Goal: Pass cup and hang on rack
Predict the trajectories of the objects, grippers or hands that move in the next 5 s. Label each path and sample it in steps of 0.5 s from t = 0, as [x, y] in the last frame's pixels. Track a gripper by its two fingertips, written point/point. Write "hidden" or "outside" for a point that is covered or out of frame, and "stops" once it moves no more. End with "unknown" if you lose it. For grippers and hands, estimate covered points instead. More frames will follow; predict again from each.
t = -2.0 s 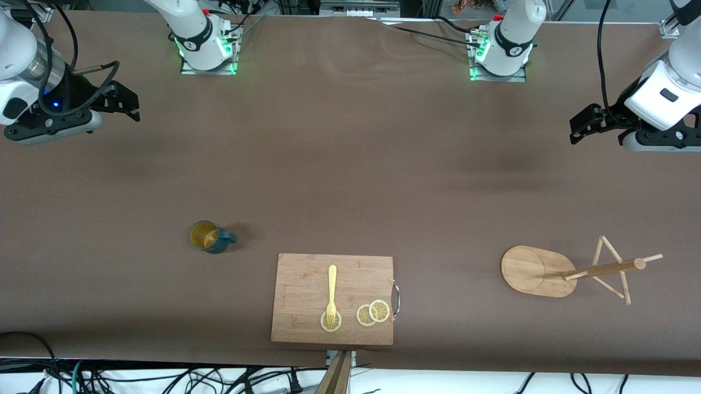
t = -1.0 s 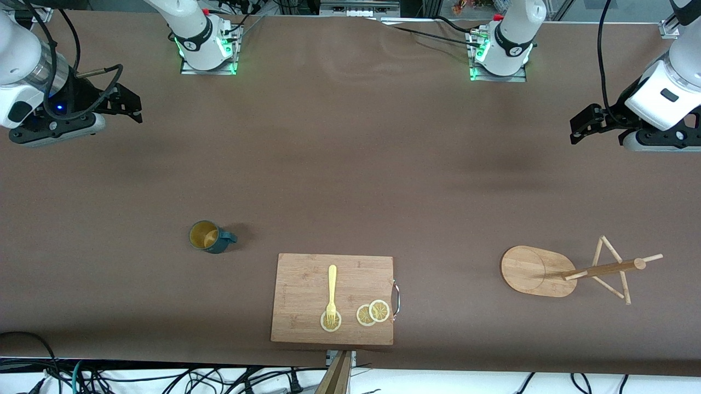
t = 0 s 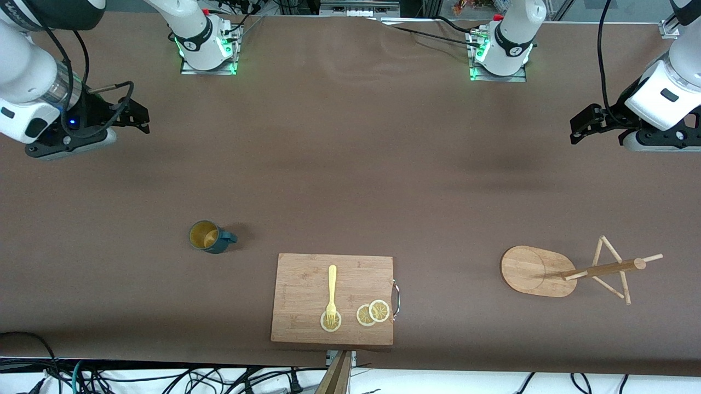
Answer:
teal cup with yellow interior: [210, 236] [210, 236] [210, 236] [210, 236] [211, 236] [215, 236] [241, 231] [322, 203] [376, 180] [396, 173] [400, 172]
robot's left gripper: [573, 140]/[616, 141] [573, 140]/[616, 141] [573, 140]/[616, 141] [573, 140]/[616, 141] [573, 140]/[617, 141] [573, 140]/[617, 141] [573, 140]/[617, 141] [576, 139]/[619, 139] [576, 137]/[618, 138] [574, 134]/[617, 136] [562, 115]/[602, 123]
robot's right gripper: [104, 141]/[146, 130] [119, 155]/[157, 145] [136, 180]/[172, 171] [162, 214]/[194, 207] [174, 234]/[204, 229] [193, 238]/[207, 236] [218, 238]/[220, 238] [305, 208]/[306, 208] [363, 175]/[365, 175] [383, 171]/[385, 171] [376, 170]/[397, 172]

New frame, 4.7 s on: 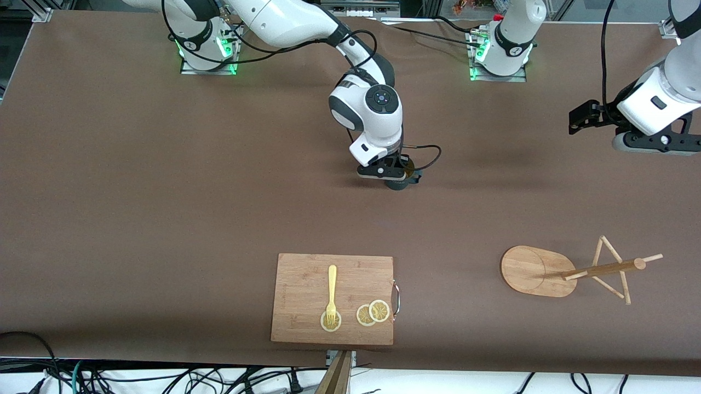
teal cup with yellow interior: [399, 173] [400, 172] [401, 172] [401, 172] [401, 172] [400, 172] [402, 170] [425, 168] [447, 165] [493, 166] [535, 186]
robot's left gripper: [571, 130]/[614, 133] [555, 108]/[592, 120] [522, 117]/[543, 145] [478, 136]/[485, 167] [442, 154]/[443, 184] [415, 155]/[415, 183] [406, 162]/[406, 179] [407, 168]/[407, 174] [438, 166]/[438, 173] [504, 159]/[502, 166] [579, 176]/[575, 180]
robot's right gripper: [380, 171]/[389, 172] [370, 170]/[394, 173] [293, 180]/[329, 186] [203, 172]/[242, 175] [131, 134]/[170, 134] [110, 135]/[149, 132] [104, 135]/[143, 132] [97, 137]/[138, 134] [84, 139]/[127, 136] [88, 141]/[131, 138] [91, 141]/[134, 138]

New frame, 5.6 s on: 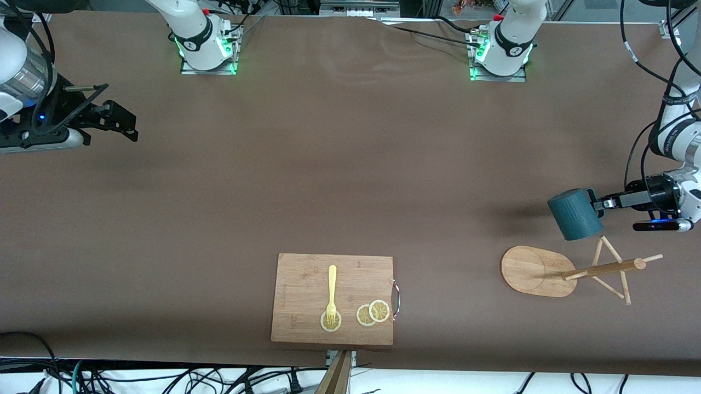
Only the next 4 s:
teal cup with yellow interior: [576, 213] [592, 226] [608, 238] [600, 243] stops
robot's left gripper: [592, 206]/[586, 206] [606, 211]/[599, 212] [623, 227]/[616, 227] [621, 233]/[612, 232] [621, 223]/[602, 223] [626, 199]/[638, 204] [588, 190]/[623, 199] [572, 175]/[615, 183] [577, 159]/[622, 164]

